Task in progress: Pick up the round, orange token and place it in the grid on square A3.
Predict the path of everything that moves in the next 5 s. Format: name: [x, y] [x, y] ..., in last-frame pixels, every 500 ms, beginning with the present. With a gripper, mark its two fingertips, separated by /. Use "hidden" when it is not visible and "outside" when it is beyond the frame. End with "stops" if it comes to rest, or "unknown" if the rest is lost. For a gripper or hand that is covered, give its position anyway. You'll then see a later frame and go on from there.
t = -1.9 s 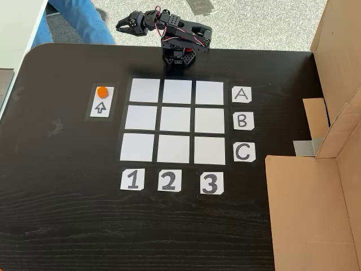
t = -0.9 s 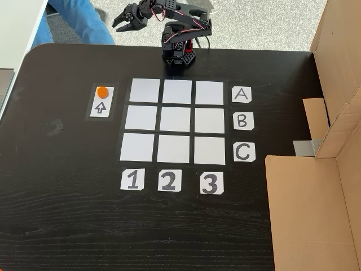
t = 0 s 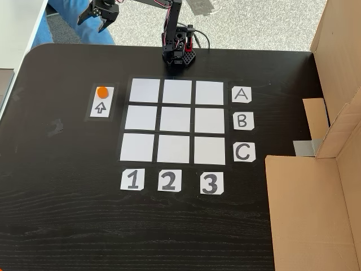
round orange token: [102, 92] [102, 92] [102, 92] [102, 92] [102, 92] [102, 92] [102, 92] [102, 91] [100, 89] [99, 81] [108, 72]
gripper: [99, 32]/[98, 19] [102, 50]/[94, 36] [107, 68]/[95, 54] [109, 78]/[97, 65] [113, 82]/[96, 72] [109, 86]/[92, 77] [110, 90]/[96, 84] [110, 91]/[104, 88] [109, 91]/[103, 88] [108, 80]/[101, 78] [117, 71]/[109, 69]

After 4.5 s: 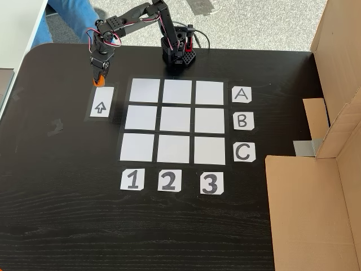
round orange token: [99, 81] [108, 72] [132, 77] [170, 81] [187, 80] [203, 78] [206, 83] [209, 88] stops
gripper: [108, 80]/[101, 78] [117, 71]/[109, 69] [137, 73]/[130, 74] [172, 75]/[169, 78] [189, 73]/[188, 78] [199, 70]/[201, 75] [202, 75]/[204, 80] [205, 80]/[207, 85] [203, 81]/[205, 97] [200, 81]/[192, 101] [162, 76]/[132, 68]

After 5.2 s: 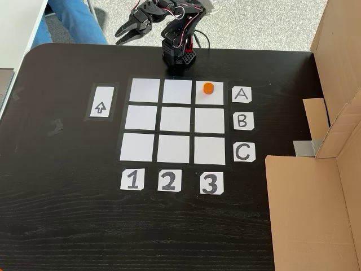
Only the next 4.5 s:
gripper: [125, 53]/[114, 44] [108, 25]/[108, 25] [115, 27]/[115, 27] stops

